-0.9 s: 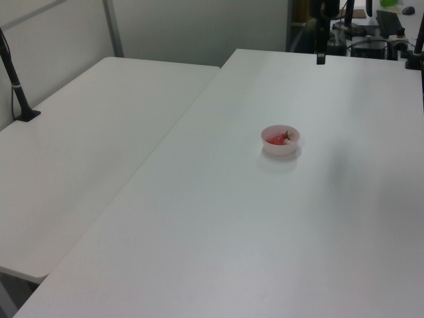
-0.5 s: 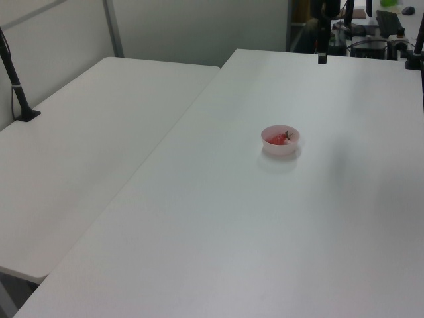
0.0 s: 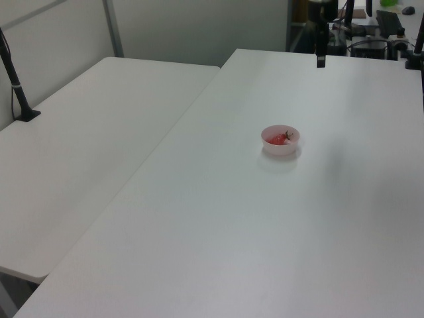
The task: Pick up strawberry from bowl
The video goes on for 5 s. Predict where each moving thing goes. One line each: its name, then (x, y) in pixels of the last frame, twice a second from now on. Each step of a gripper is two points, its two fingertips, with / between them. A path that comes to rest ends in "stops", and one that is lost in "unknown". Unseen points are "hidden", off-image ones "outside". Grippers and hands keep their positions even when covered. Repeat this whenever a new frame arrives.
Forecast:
gripper: (321, 53)/(321, 67) (297, 89)/(297, 102) (287, 125)/(289, 137) (284, 132)/(287, 145) (285, 139)/(288, 148) (283, 137)/(286, 145) (279, 124)/(281, 131) (279, 127)/(280, 136) (277, 133)/(278, 145) (278, 139)/(278, 150) (277, 141)/(278, 148)

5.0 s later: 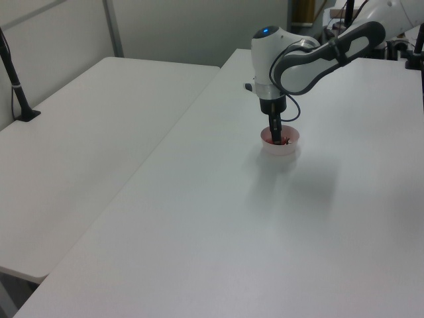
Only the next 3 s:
red strawberry: (278, 141) (286, 119) (319, 95) (331, 95) (336, 105) (339, 109) (340, 109)
gripper: (277, 140)/(277, 147) (284, 119)/(285, 126) (322, 90)/(325, 95) (331, 92)/(333, 97) (331, 100)/(335, 108) (324, 69)/(327, 83) (328, 39)/(327, 54)

